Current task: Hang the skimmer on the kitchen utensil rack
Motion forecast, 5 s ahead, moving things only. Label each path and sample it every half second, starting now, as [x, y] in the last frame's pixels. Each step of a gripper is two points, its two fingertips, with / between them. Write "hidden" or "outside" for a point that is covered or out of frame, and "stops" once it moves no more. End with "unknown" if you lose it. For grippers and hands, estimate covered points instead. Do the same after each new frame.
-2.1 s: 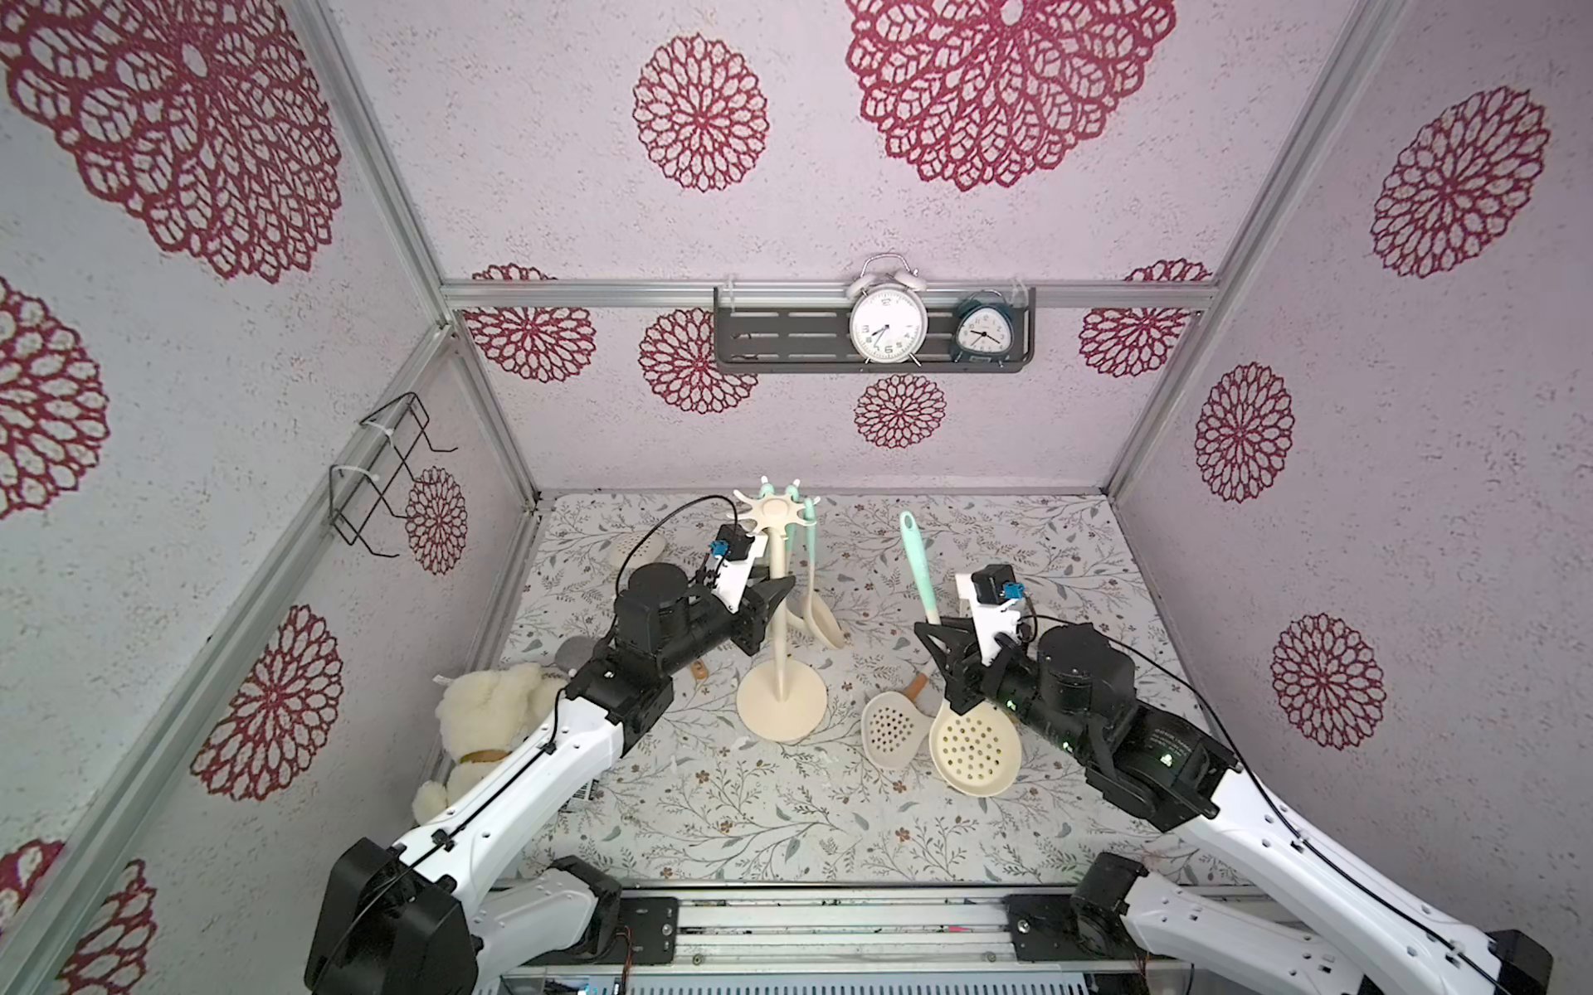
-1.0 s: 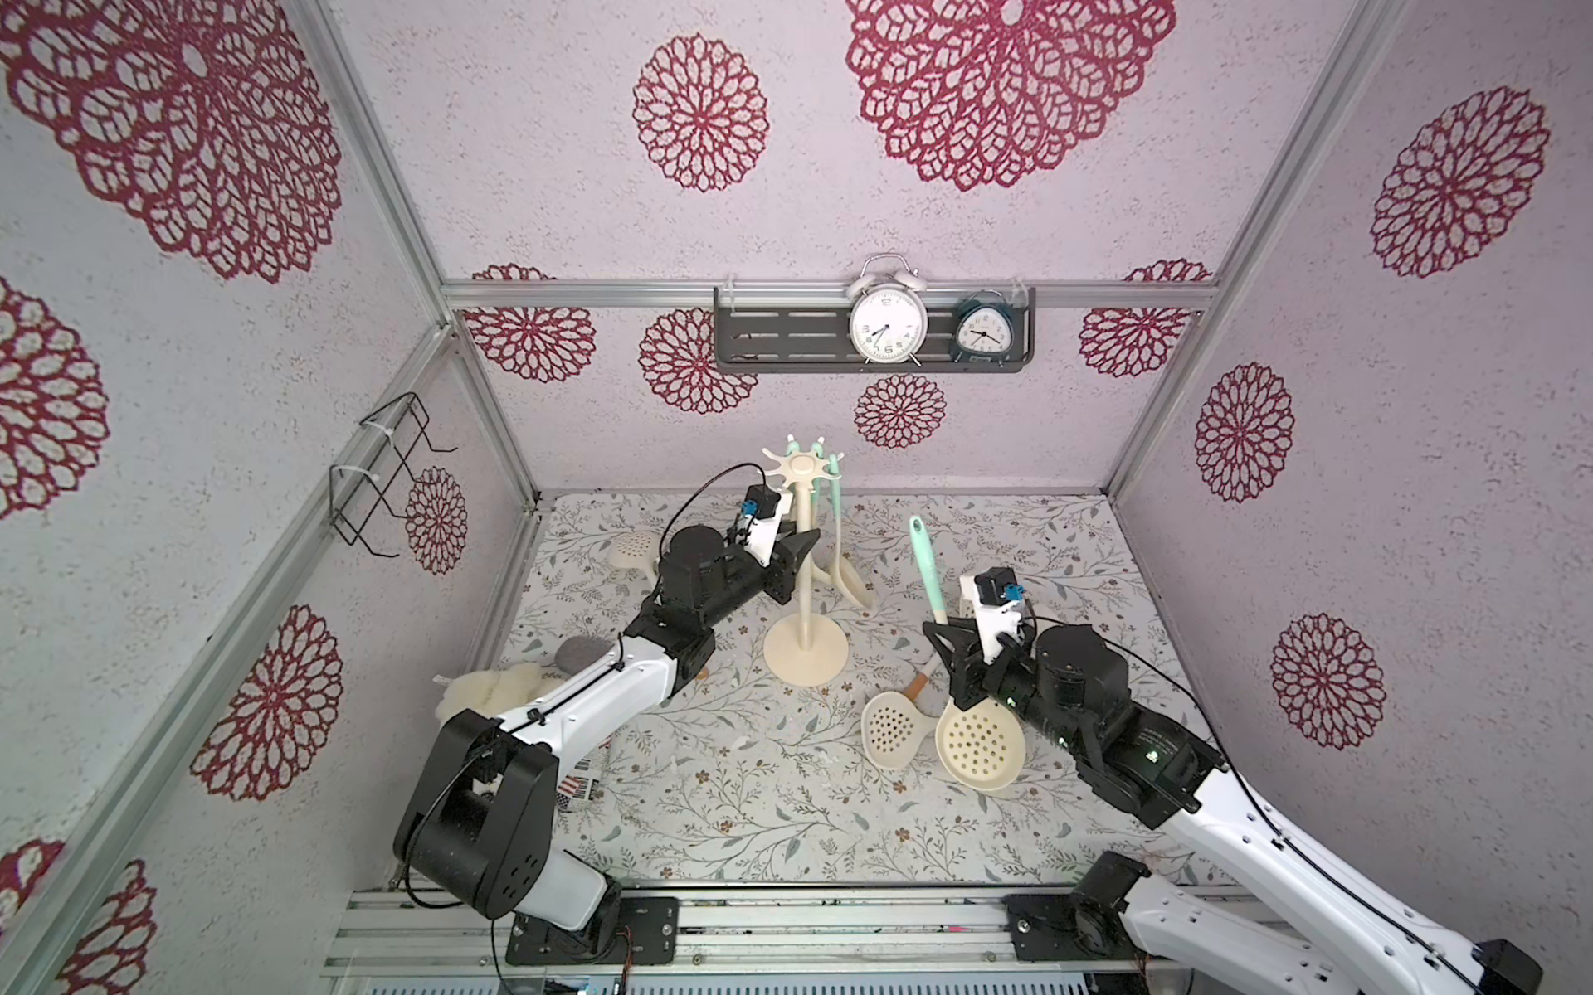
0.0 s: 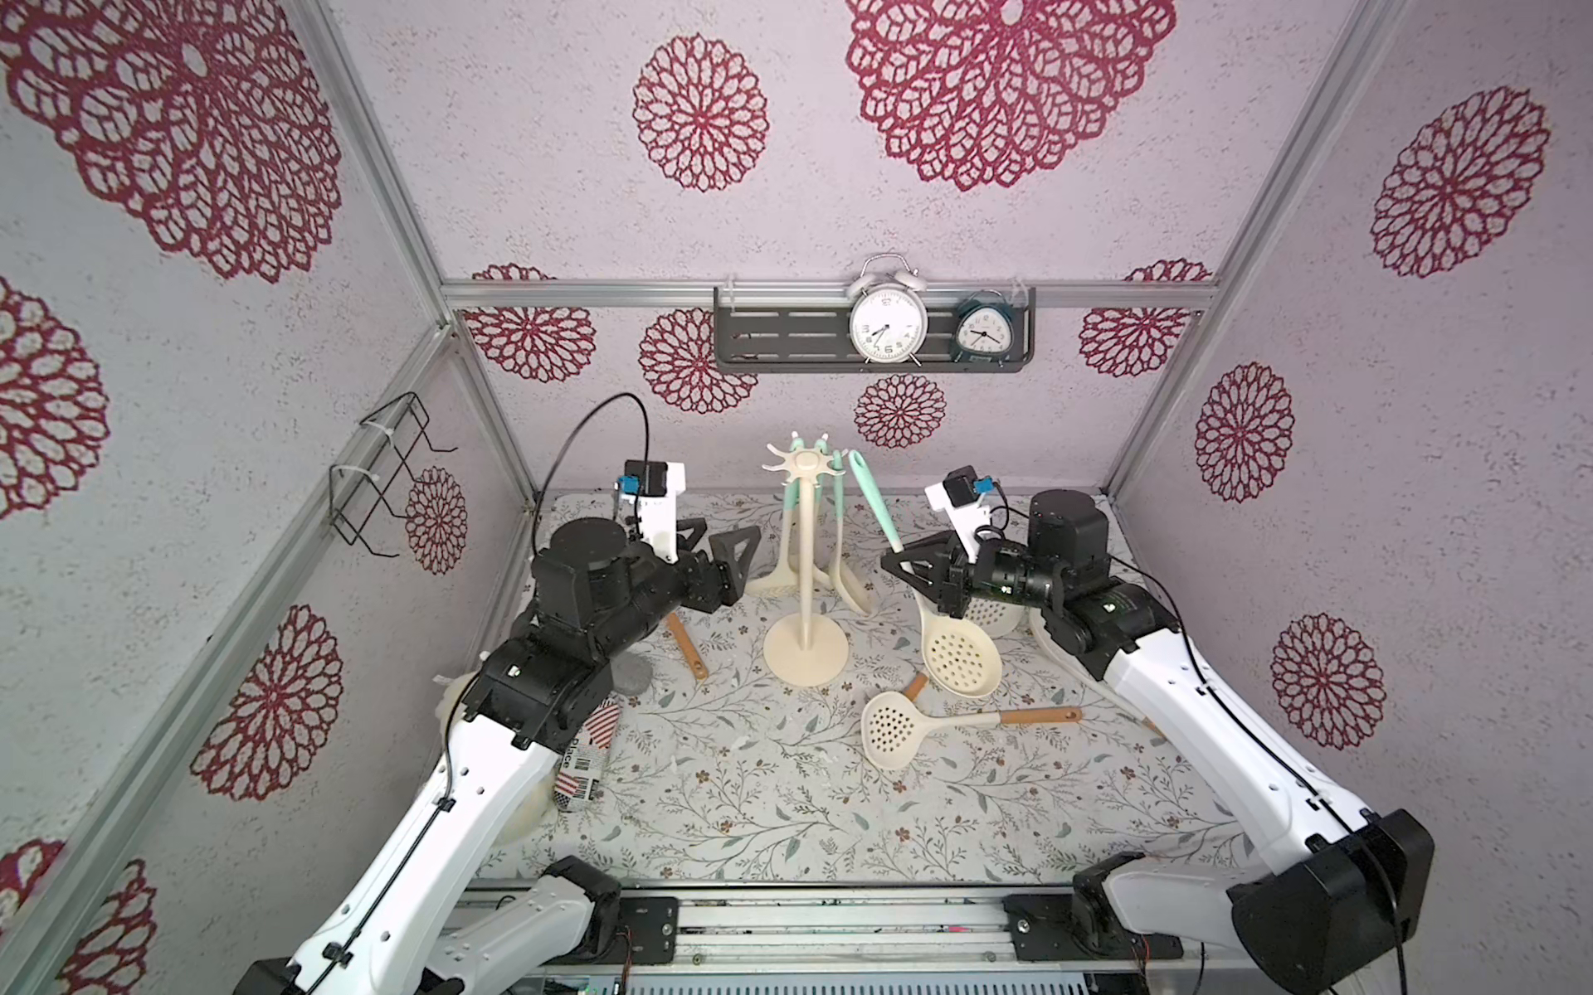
skimmer with mint handle: [928, 599] [924, 598] [916, 599] [908, 600] [877, 601] [839, 587] [831, 575] stops
robot's left gripper: [704, 523]/[756, 532] [722, 495]/[771, 498] [734, 495]/[780, 498] [736, 496]/[782, 500] [722, 539]/[773, 543] [661, 615]/[726, 605] [640, 657]/[701, 634] [701, 623]/[735, 612] [760, 526]/[780, 538] [793, 520]/[809, 533] [801, 512]/[818, 525]
robot's right gripper: [884, 561]/[887, 556] [878, 565]/[881, 560] [871, 567]/[874, 563] [863, 568]/[866, 564] [842, 574]/[844, 570] [859, 602]/[883, 578] [921, 647]/[974, 655] [903, 671]/[938, 667] [903, 639]/[923, 625] [906, 596]/[926, 573] [910, 597]/[929, 573]

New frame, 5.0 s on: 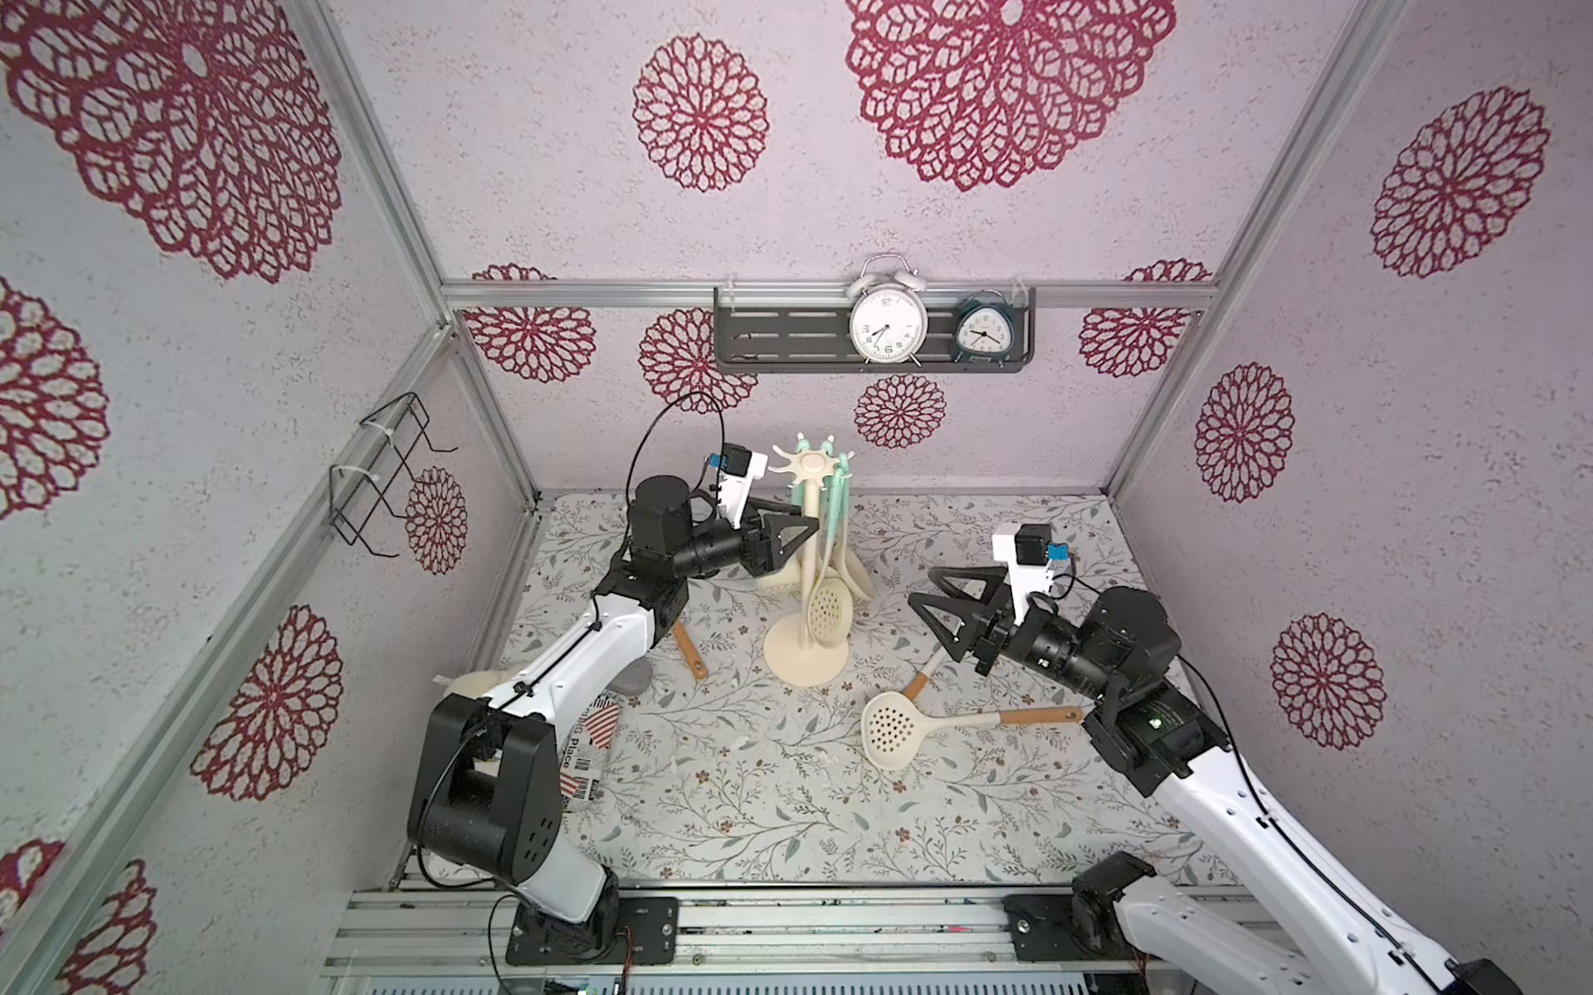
robot's left gripper: [801, 512]/[818, 525] [817, 517]/[827, 526] [818, 520]/[830, 528] [802, 522]/[837, 541] [763, 560]/[800, 578] [696, 610]/[735, 614] [689, 619]/[727, 622] [682, 621]/[720, 623] [673, 628]/[711, 626] [636, 649]/[686, 632] [629, 652]/[674, 629]
robot's right gripper: [910, 597]/[929, 573] [911, 602]/[930, 579] [911, 605]/[930, 584] [911, 607]/[931, 586] [880, 613]/[900, 597] [817, 573]/[835, 564] [809, 547]/[832, 538] [813, 529]/[838, 520] [818, 528]/[829, 523] [820, 536]/[828, 527] [830, 568]/[853, 541]

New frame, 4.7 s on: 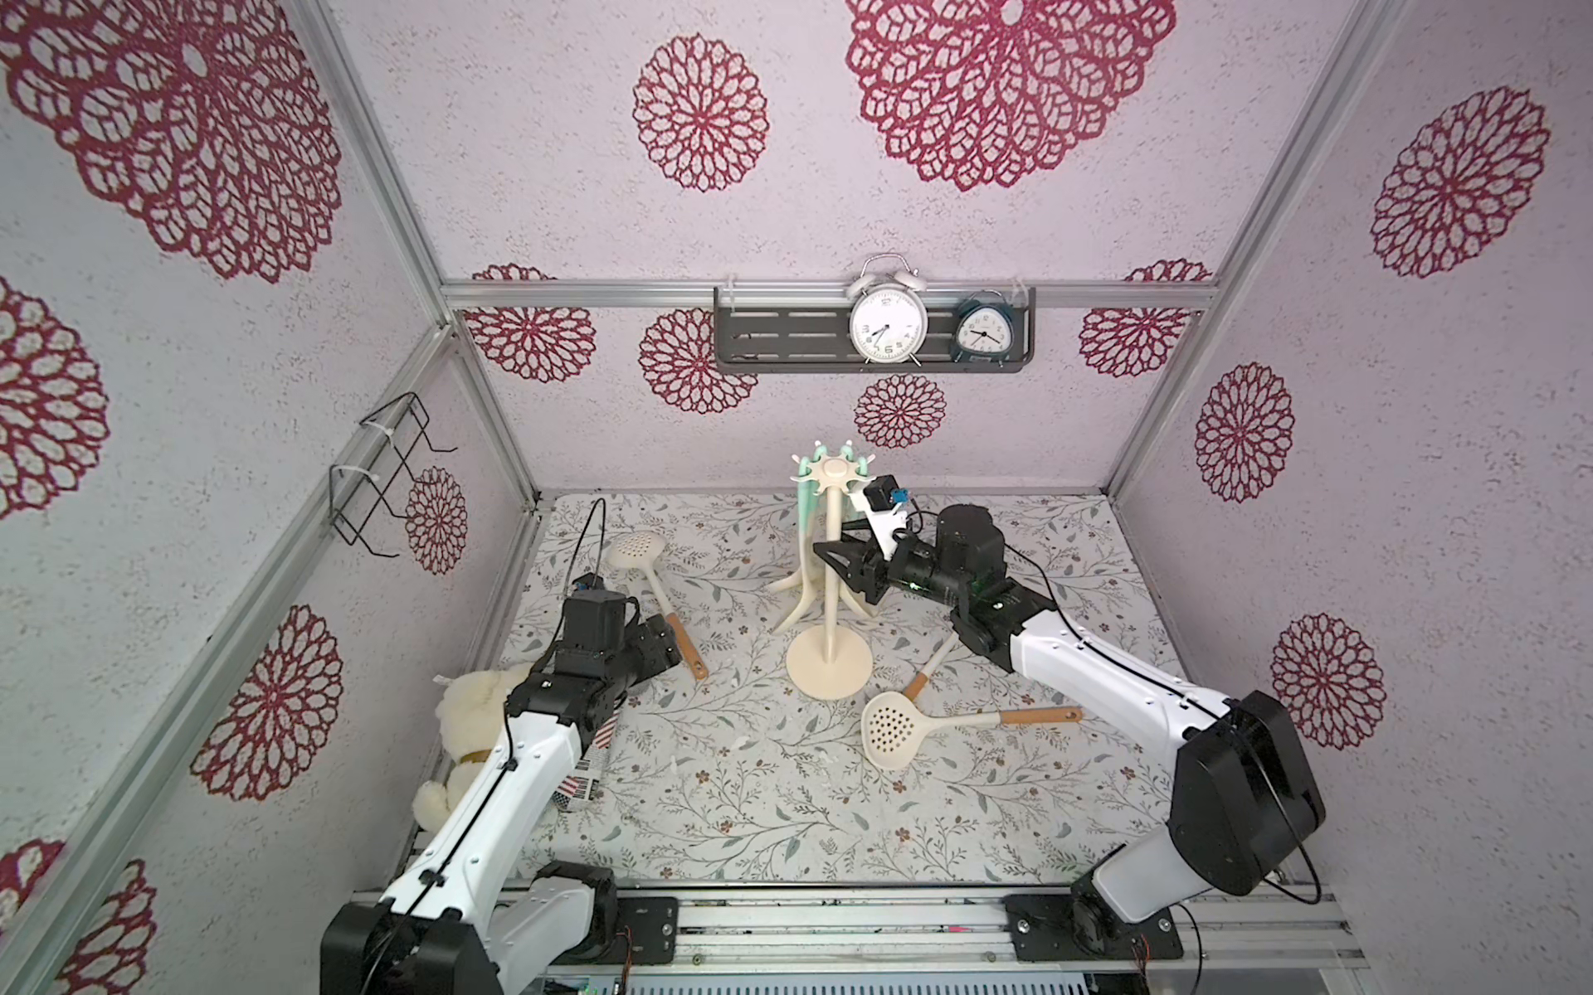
white skimmer with wooden handle: [660, 595] [660, 595] [660, 595] [656, 600] [643, 574] [658, 521] [732, 494] [790, 504] [804, 520] [824, 537] [906, 526]
robot's left gripper: [624, 655]/[671, 633] [638, 637]/[679, 618] [648, 624]/[681, 610] [665, 627]/[676, 623] [656, 613]/[667, 608] [645, 592]/[658, 591] [712, 554]/[724, 557] [763, 565]/[774, 570] [780, 580]/[791, 584] [764, 532]/[805, 559] [660, 481]/[724, 558]
robot's right gripper: [815, 546]/[830, 529] [858, 592]/[882, 564] [919, 638]/[947, 614] [927, 650]/[956, 628] [943, 641]/[980, 616] [922, 621]/[959, 576] [910, 516]/[956, 461] [862, 470]/[888, 420] [863, 433]/[873, 412] [885, 423]/[887, 418] [995, 487]/[1001, 481]

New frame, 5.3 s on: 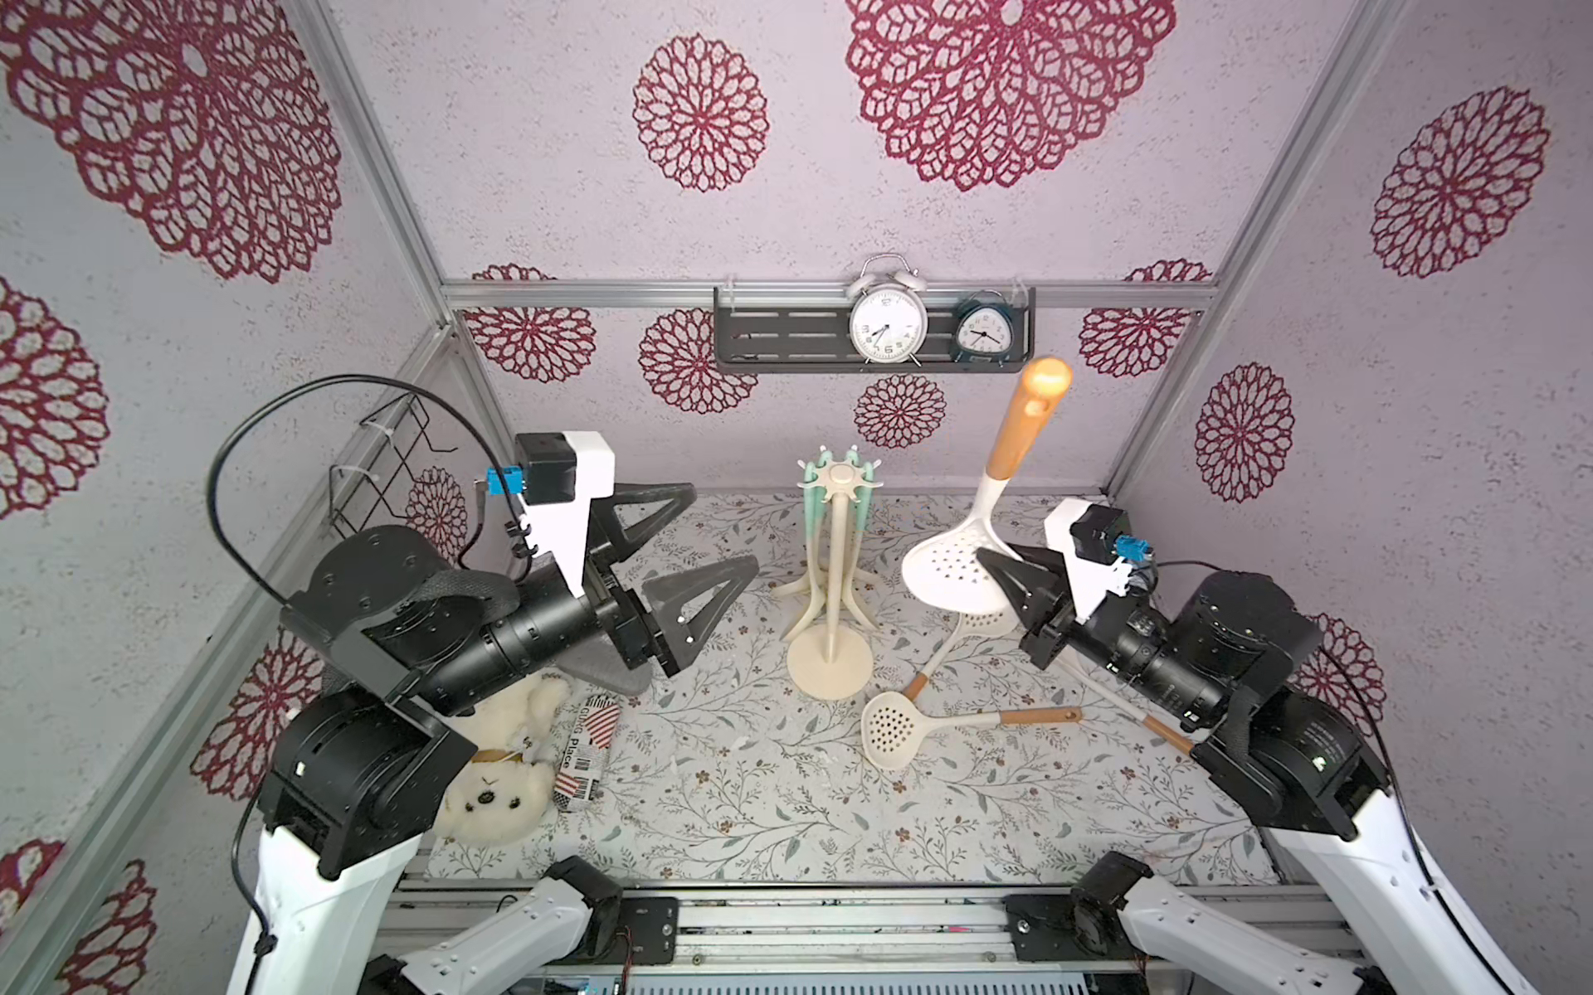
white skimmer with wooden handle: [983, 502] [856, 522] [806, 555] [782, 617] [760, 672] [752, 677] [788, 686] [898, 714] [969, 658] [989, 638] [981, 639]
robot's left gripper: [700, 489]/[758, 557] [752, 461]/[806, 522] [764, 426]/[811, 459] [768, 442]/[778, 448] [715, 528]/[726, 529] [695, 538]/[707, 538] [695, 540]/[707, 540] [717, 556]/[761, 572] [751, 507]/[786, 516] [770, 451]/[798, 455] [791, 469]/[810, 471]
robot's right gripper: [967, 551]/[972, 546] [859, 609]/[861, 606] [819, 636]/[821, 633] [809, 654]/[811, 651] [801, 610]/[834, 555] [686, 639]/[725, 590] [684, 601]/[693, 591] [834, 645]/[843, 636] [918, 569]/[928, 564] [927, 555]/[934, 550] [912, 563]/[918, 557]

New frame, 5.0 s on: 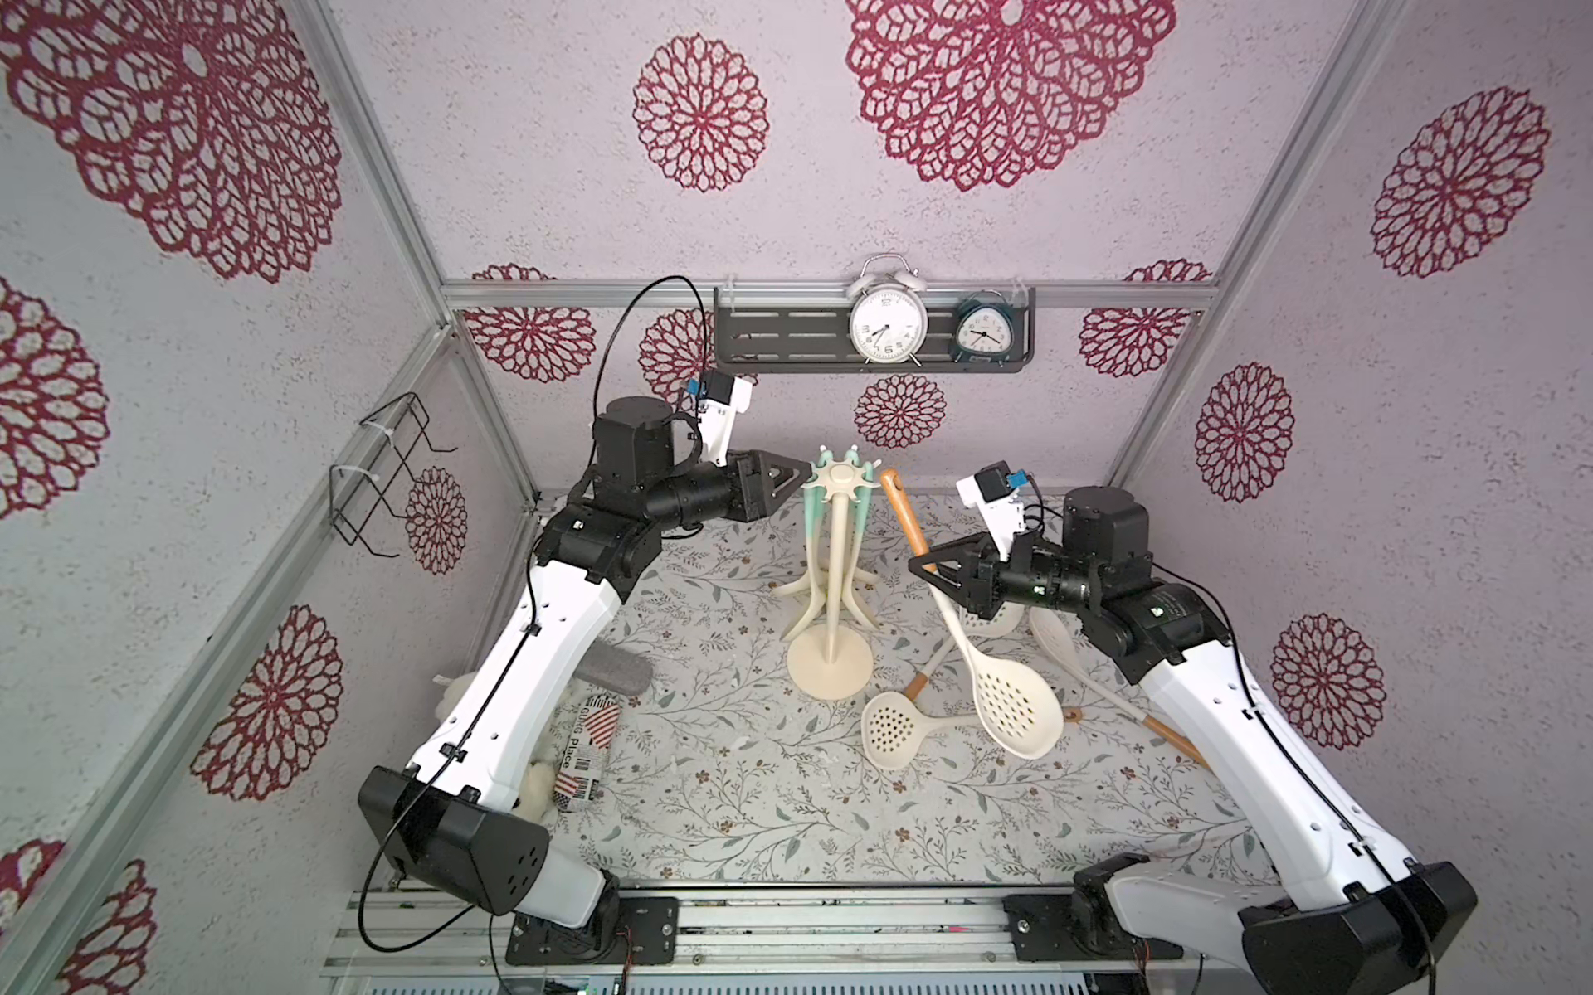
white skimmer with wooden handle: [981, 639] [961, 639] [939, 639] [909, 634] [895, 620] [879, 609] stops
robot's left gripper: [792, 470]/[810, 471] [804, 478]/[818, 479] [811, 481]/[823, 482] [813, 476]/[829, 478] [808, 466]/[840, 471] [746, 475]/[801, 482] [665, 598]/[730, 595] [707, 688]/[769, 689] [811, 731]/[855, 736] [849, 721]/[876, 722] [862, 734]/[866, 735]
robot's right gripper: [912, 563]/[917, 558] [902, 565]/[907, 560] [883, 569]/[887, 564] [867, 575]/[870, 567] [865, 571]/[867, 562] [888, 587]/[909, 558] [938, 655]/[989, 660] [969, 667]/[1015, 679] [969, 669]/[1006, 681] [967, 665]/[1001, 676] [977, 658]/[1011, 668]

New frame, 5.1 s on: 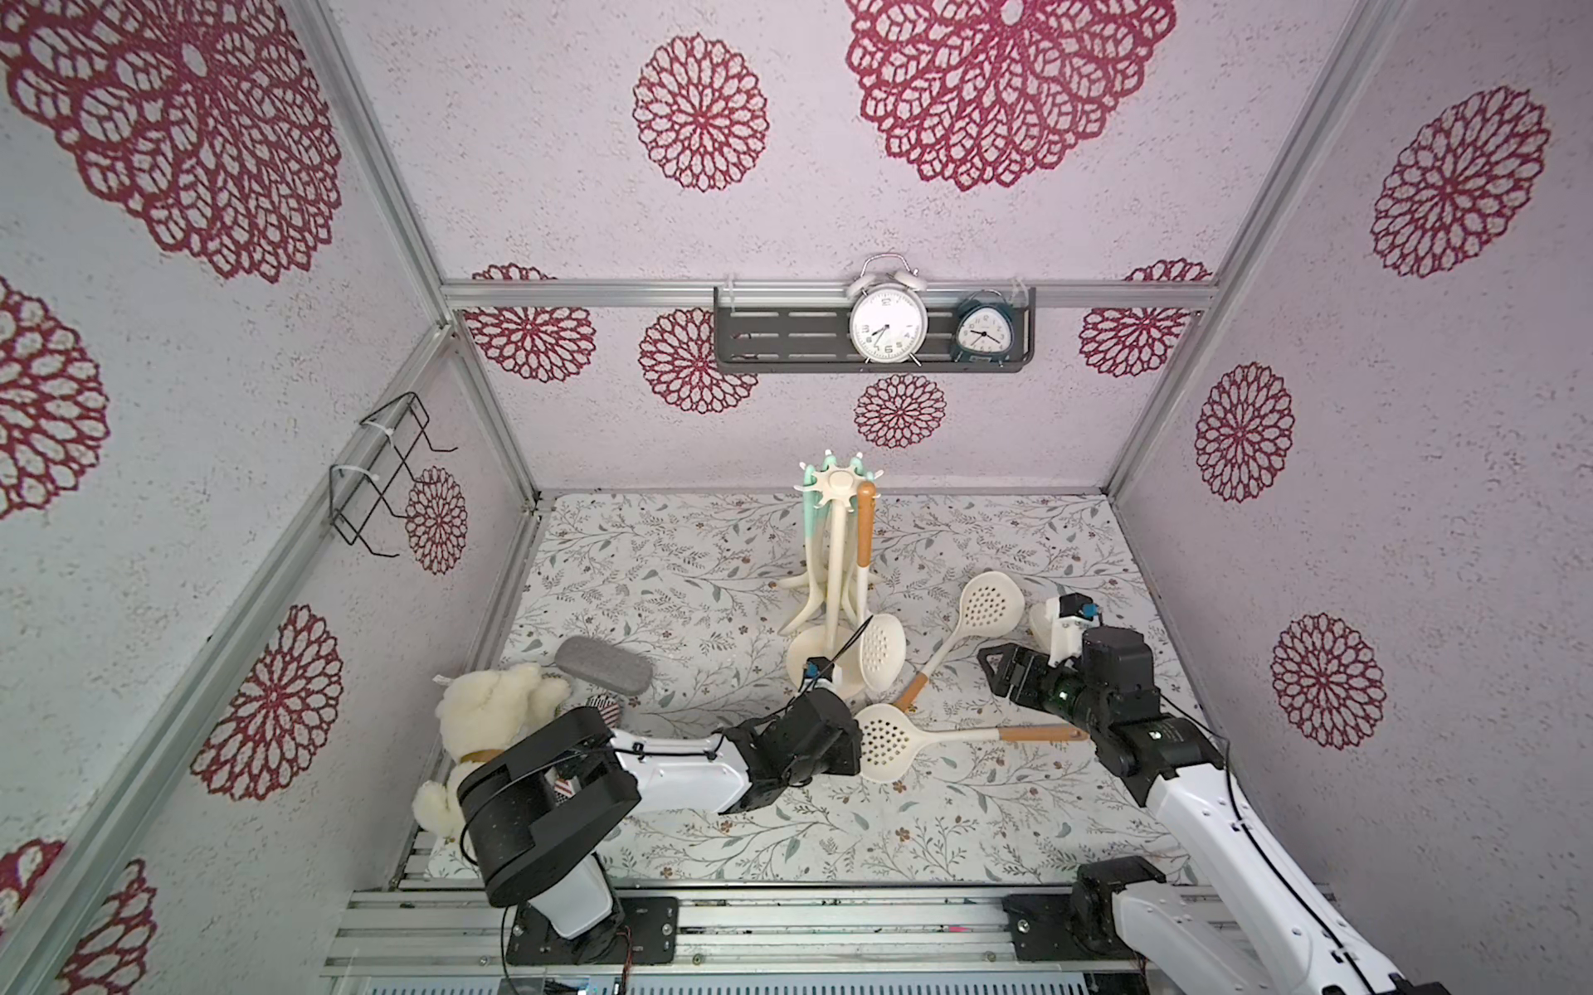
cream skimmer with wooden handle: [943, 739] [904, 733] [878, 724] [886, 717] [903, 707] [919, 696] [890, 711] [850, 727] [838, 723] [829, 691] [836, 696]
robot's left gripper: [856, 737]/[860, 738] [801, 736]/[806, 736] [786, 733]/[790, 733] [785, 733]/[790, 733] [776, 727]/[800, 727] [750, 674]/[800, 687] [808, 681]/[851, 713] [847, 686]/[870, 714] [852, 692]/[858, 699] [825, 660]/[832, 665] [849, 667]/[853, 674]
robot's right gripper: [980, 655]/[1020, 667] [1010, 655]/[1063, 682] [1015, 678]/[1052, 719] [1002, 660]/[1008, 680] [1003, 655]/[1005, 662] [994, 586]/[1003, 585] [923, 590]/[929, 583] [866, 579]/[868, 569] [858, 575]/[867, 554] [821, 604]/[845, 577] [820, 607]/[826, 581]

